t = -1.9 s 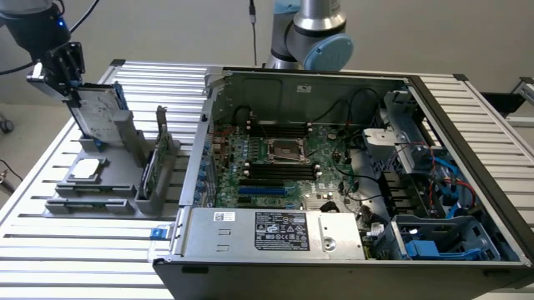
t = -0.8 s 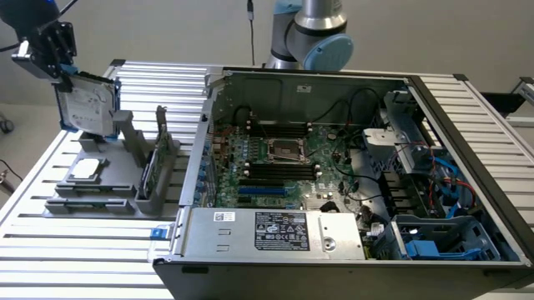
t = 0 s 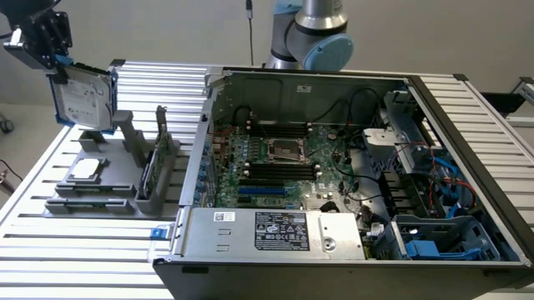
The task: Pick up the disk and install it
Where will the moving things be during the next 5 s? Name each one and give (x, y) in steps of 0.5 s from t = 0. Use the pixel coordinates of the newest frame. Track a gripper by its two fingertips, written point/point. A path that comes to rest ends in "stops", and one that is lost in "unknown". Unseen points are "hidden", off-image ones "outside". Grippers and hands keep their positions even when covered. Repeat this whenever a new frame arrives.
hard disk in blue caddy: (84, 98) (82, 92) (80, 86) (78, 80) (77, 76) (77, 73) (82, 67) (87, 62) (94, 55) (101, 48) (109, 40)
gripper: (69, 77)/(64, 84) (66, 72)/(61, 79) (63, 65)/(57, 72) (60, 59)/(54, 66) (59, 55)/(53, 62) (60, 51)/(54, 57) (64, 45)/(58, 52) (70, 39)/(64, 46) (76, 31)/(70, 38) (83, 23)/(77, 29) (90, 13)/(85, 19)

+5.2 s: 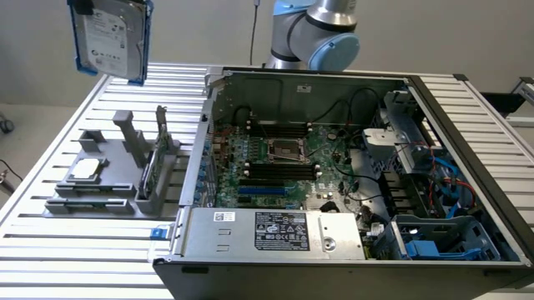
hard disk in blue caddy: (113, 37) (123, 31) (135, 28) (148, 25) (162, 25) (176, 25) (190, 24) (204, 24) (214, 26) (221, 30) (229, 34)
gripper: (93, 9)/(88, 15) (104, 1)/(99, 7) outside/(112, 1) outside outside outside outside outside outside outside outside/(212, 3)

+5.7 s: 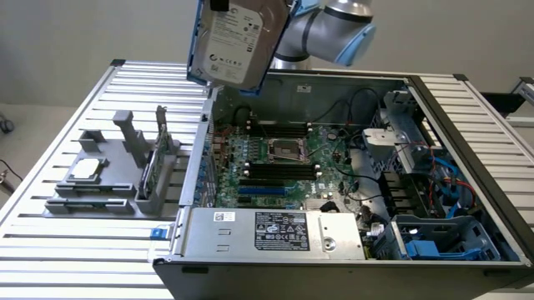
hard disk in blue caddy: (239, 39) (255, 43) (272, 46) (290, 48) (308, 53) (328, 57) (347, 62) (368, 67) (387, 74) (402, 83) (416, 94)
gripper: (223, 4)/(223, 12) (240, 7)/(240, 15) (257, 11)/(258, 19) (275, 14)/(277, 23) (294, 19)/(297, 28) (314, 24)/(318, 33) (334, 29)/(339, 39) (355, 34)/(361, 44) (375, 40)/(382, 51) (391, 49)/(399, 60) (405, 59)/(414, 72)

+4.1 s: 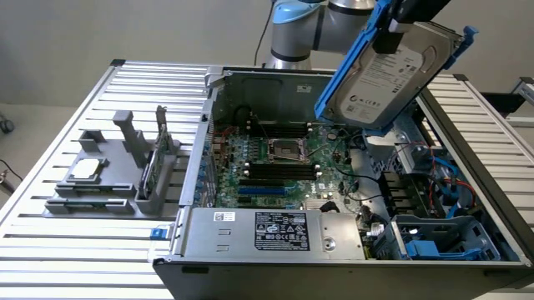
hard disk in blue caddy: (390, 76) (405, 85) (419, 97) (431, 109) (442, 123) (453, 138) (462, 151) (472, 157) (482, 160) (491, 163) (498, 167)
gripper: (378, 42)/(386, 53) (394, 51)/(402, 62) (408, 62)/(417, 74) (420, 74)/(430, 88) (433, 87)/(444, 102) (445, 101)/(458, 117) (459, 113)/(474, 132) (468, 120)/(483, 138) (477, 122)/(493, 141) (487, 125)/(504, 143) (495, 128)/(512, 147)

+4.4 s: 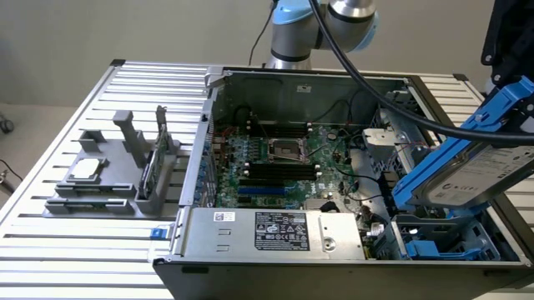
hard disk in blue caddy: (490, 163) (496, 166) (503, 169) (509, 173) (512, 177) (514, 180) (515, 183) (513, 184) (509, 184) (503, 185) (497, 186)
gripper: (485, 124)/(502, 143) (494, 127)/(511, 146) (500, 131)/(518, 150) (505, 134)/(522, 154) (505, 139)/(522, 158) (501, 145)/(518, 164) (502, 147)/(520, 166) (502, 148)/(520, 167) (496, 149)/(513, 169) (492, 151)/(508, 170) (485, 152)/(501, 171)

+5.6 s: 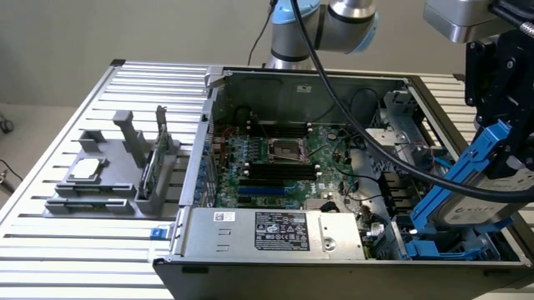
hard disk in blue caddy: (492, 187) (486, 190) (481, 192) (478, 192) (476, 193) (474, 194) (472, 194) (470, 195) (468, 195) (465, 197) (463, 198)
gripper: (482, 154)/(497, 172) (476, 157)/(491, 176) (473, 159)/(487, 177) (470, 160)/(483, 177) (468, 160)/(481, 178) (466, 163)/(479, 180) (464, 163)/(476, 181) (461, 163)/(473, 180) (460, 164)/(472, 181) (458, 166)/(469, 183) (456, 168)/(467, 184)

